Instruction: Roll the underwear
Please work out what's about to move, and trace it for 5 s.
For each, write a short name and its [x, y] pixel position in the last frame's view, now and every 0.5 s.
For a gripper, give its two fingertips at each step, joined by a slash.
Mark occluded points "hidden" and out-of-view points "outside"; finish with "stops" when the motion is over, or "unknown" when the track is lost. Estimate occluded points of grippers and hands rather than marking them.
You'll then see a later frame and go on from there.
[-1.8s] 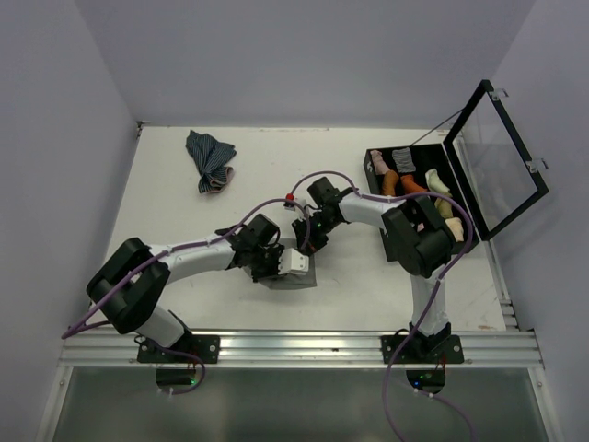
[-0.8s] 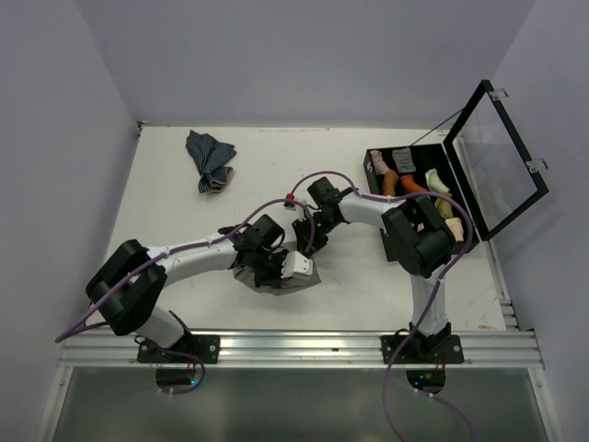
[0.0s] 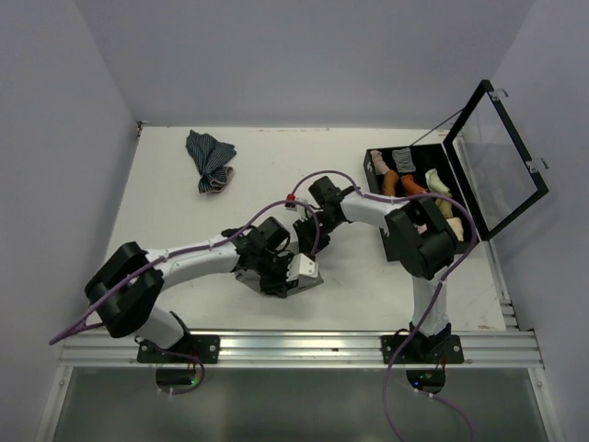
grey underwear: [279, 270] [279, 270] [281, 276] [281, 276] [281, 277] [281, 276] [282, 257] [274, 246] [264, 240] stops
robot's left gripper: [288, 287]/[287, 296] [256, 241]/[260, 250] [234, 266]/[237, 271] [230, 257]/[233, 265] [236, 262]/[239, 269] [237, 274]/[237, 274] [241, 247]/[241, 247] [242, 211]/[244, 216] [224, 184]/[229, 202] [258, 238]/[259, 251] [265, 258]/[265, 274]
robot's right gripper: [300, 261]/[301, 261] [303, 257]/[304, 256] [311, 274]/[312, 273] [298, 242]/[299, 240] [298, 243]/[299, 241] [301, 245]/[302, 244] [309, 231]/[309, 231] [314, 230]/[314, 230] [314, 226]/[316, 225] [284, 226]/[286, 225] [286, 250]/[287, 250]

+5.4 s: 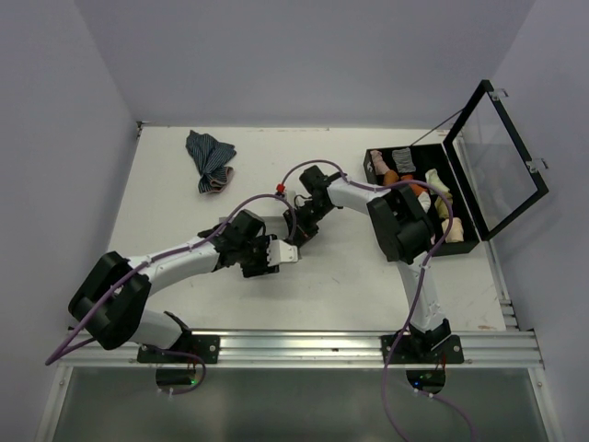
grey underwear: [263, 239] [263, 241] [263, 248] [262, 254] [261, 252] [260, 249] [259, 246] [263, 249] [270, 259] [272, 258] [274, 254]
robot's left gripper: [264, 255]/[265, 271] [264, 260]/[264, 268] [265, 271]/[265, 271] [264, 279]/[264, 279] [265, 252]/[265, 252] [265, 240]/[265, 240] [262, 235]/[263, 235] [255, 211]/[259, 227] [208, 251]/[211, 258] [243, 231]/[246, 236] [260, 193]/[265, 200]
robot's right gripper: [290, 252]/[290, 252] [292, 254]/[292, 253] [288, 229]/[288, 228] [283, 226]/[284, 225] [281, 234]/[282, 234] [283, 237]/[283, 236] [283, 238]/[284, 237] [289, 246]/[289, 245] [294, 268]/[295, 268] [314, 249]/[315, 248] [311, 242]/[313, 240]

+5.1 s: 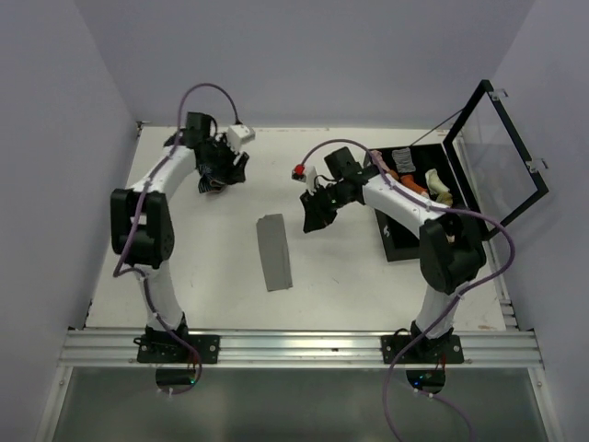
robot's left gripper: [235, 166]/[245, 179] [176, 121]/[207, 138] [198, 219]/[209, 233] [239, 252]/[242, 268] [264, 262]/[263, 278] [273, 277]/[270, 294] [276, 278]/[274, 289] [276, 284]/[272, 295] [278, 286]/[276, 290] [276, 285]/[276, 285] [276, 285]/[276, 285]
robot's right gripper: [304, 231]/[306, 228] [270, 231]/[272, 201] [265, 281]/[266, 277] [281, 266]/[282, 266] [283, 270]/[284, 270] [285, 271]/[287, 271] [286, 271]/[287, 271] [286, 270]/[287, 271] [286, 270]/[287, 271] [287, 270]/[288, 270] [285, 254]/[286, 254]

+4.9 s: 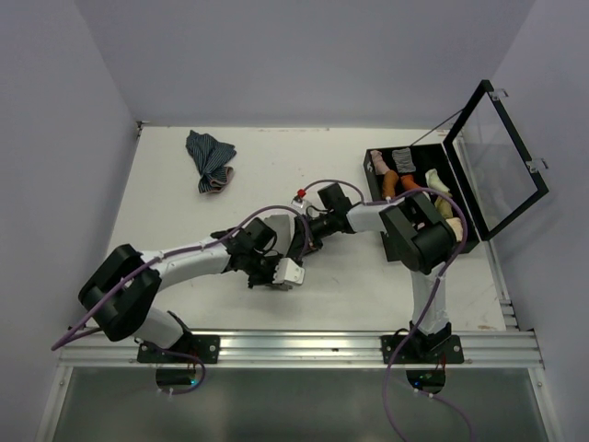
grey underwear: [278, 252] [281, 250] [284, 248] [285, 247] [285, 247] [286, 247] [289, 248] [291, 249] [295, 249] [299, 249] [300, 250]
robot's left gripper: [276, 286]/[276, 286] [277, 280]/[277, 280] [281, 264]/[281, 264] [279, 262]/[279, 262] [279, 263]/[279, 263] [281, 261]/[281, 261] [287, 257]/[287, 257] [289, 260]/[289, 260] [297, 260]/[297, 260] [302, 262]/[302, 262] [302, 265]/[302, 265]
robot's right gripper: [286, 258]/[288, 259] [285, 254]/[287, 254] [288, 259]/[290, 258] [289, 258]/[290, 258] [283, 250]/[285, 249] [290, 266]/[292, 266] [293, 269]/[294, 268] [297, 264]/[300, 263] [321, 244]/[324, 241] [305, 272]/[304, 254] [303, 281]/[300, 264]

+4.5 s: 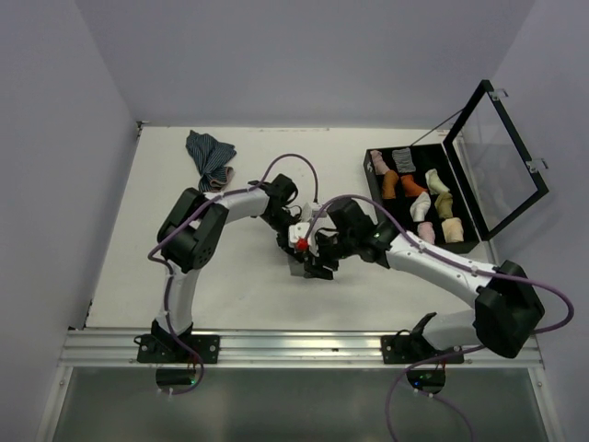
grey underwear: [299, 249] [300, 250] hidden [281, 251] [276, 248] stops
robot's left gripper: [302, 262]/[302, 262] [302, 265]/[302, 265] [297, 268]/[297, 268] [287, 269]/[287, 269] [265, 255]/[268, 258] [245, 242]/[250, 250] [258, 259]/[258, 273] [271, 262]/[270, 275] [261, 256]/[260, 269] [263, 262]/[262, 275] [265, 259]/[263, 272]
robot's right gripper: [304, 275]/[303, 256] [302, 281]/[299, 264] [296, 288]/[291, 275] [281, 278]/[280, 275] [268, 275]/[268, 273] [264, 267]/[264, 266] [265, 265]/[265, 264] [263, 262]/[263, 262] [266, 265]/[266, 265] stops

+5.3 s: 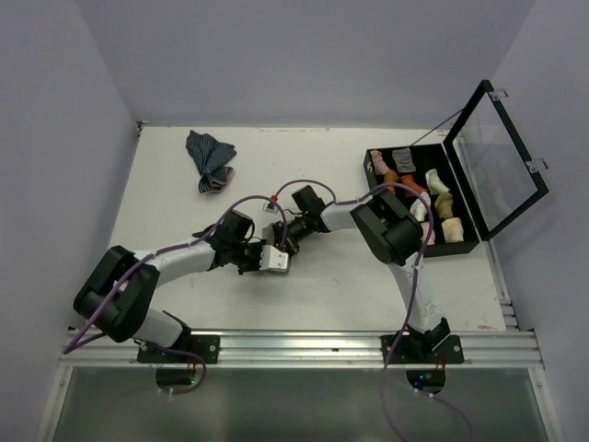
grey underwear: [275, 247] [276, 244] [279, 244] [281, 249] [277, 255] [272, 255] [264, 252] [265, 251] [267, 250] [271, 249] [274, 247]
robot's left gripper: [267, 264]/[267, 267] [267, 266]/[267, 266] [272, 263]/[272, 263] [273, 268]/[273, 268] [270, 275]/[270, 275] [264, 277]/[264, 277] [244, 237]/[246, 241] [252, 254]/[253, 268] [267, 258]/[266, 273] [271, 266]/[271, 266] [276, 262]/[276, 262]
robot's right gripper: [268, 266]/[268, 266] [270, 248]/[272, 247] [305, 215]/[309, 212] [302, 253]/[302, 239] [283, 276]/[278, 259] [275, 273]/[274, 272] [270, 269]/[270, 268] [270, 266]/[270, 266] [270, 265]/[270, 264] [274, 250]/[277, 249] [312, 211]/[316, 204]

